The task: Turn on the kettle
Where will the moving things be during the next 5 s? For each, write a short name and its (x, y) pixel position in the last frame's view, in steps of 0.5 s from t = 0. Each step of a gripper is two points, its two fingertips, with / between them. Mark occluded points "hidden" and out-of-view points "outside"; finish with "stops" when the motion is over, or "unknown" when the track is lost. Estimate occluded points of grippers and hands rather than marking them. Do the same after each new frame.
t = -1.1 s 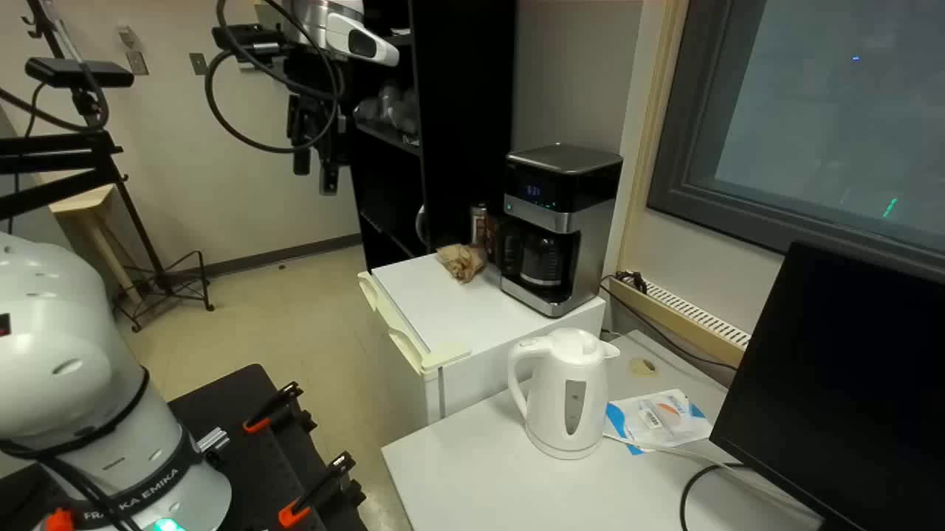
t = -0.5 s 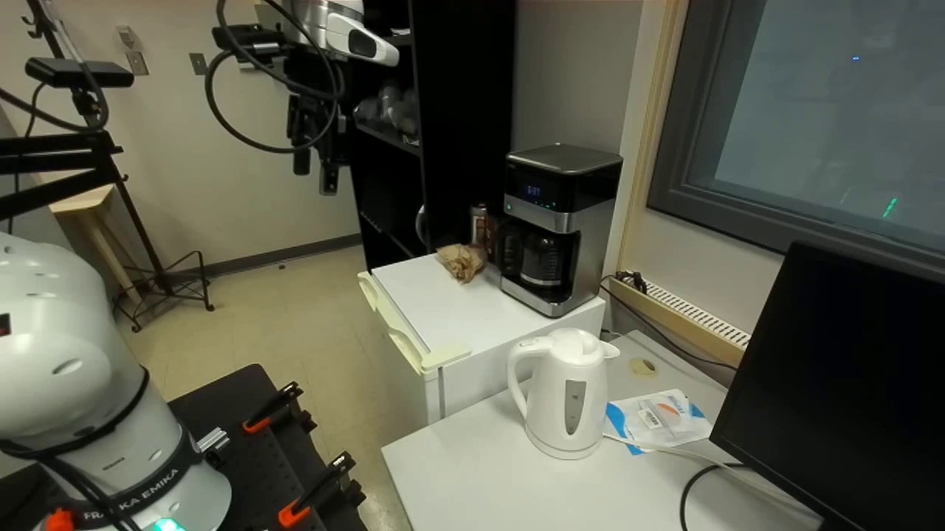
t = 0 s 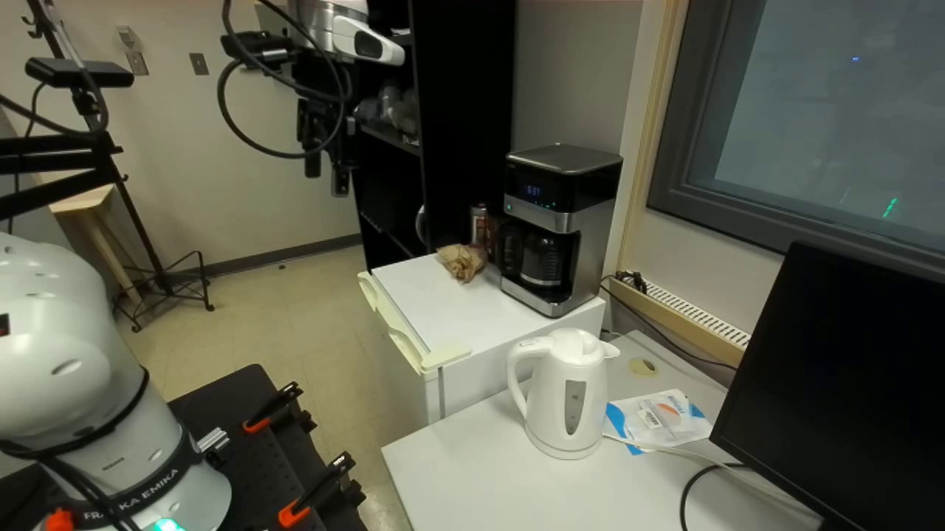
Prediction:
gripper: (343, 198)/(318, 181) (404, 226)/(377, 211) (463, 262)/(433, 245) (505, 294)/(487, 284) (517, 306)/(516, 306) (530, 320)/(530, 319) (535, 326)/(534, 326) (535, 330)/(534, 330) (534, 334)/(533, 334) stops

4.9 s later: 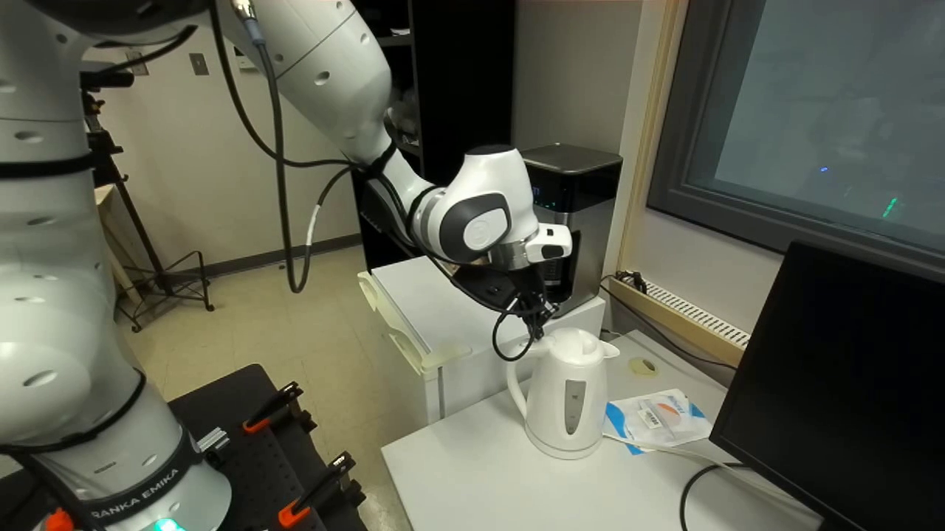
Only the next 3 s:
gripper: (539, 337)/(538, 337) (539, 338)/(539, 338) (537, 340)/(537, 340) (537, 340)/(537, 340) (536, 339)/(536, 339) (538, 316)/(538, 315) (525, 302)/(524, 301)

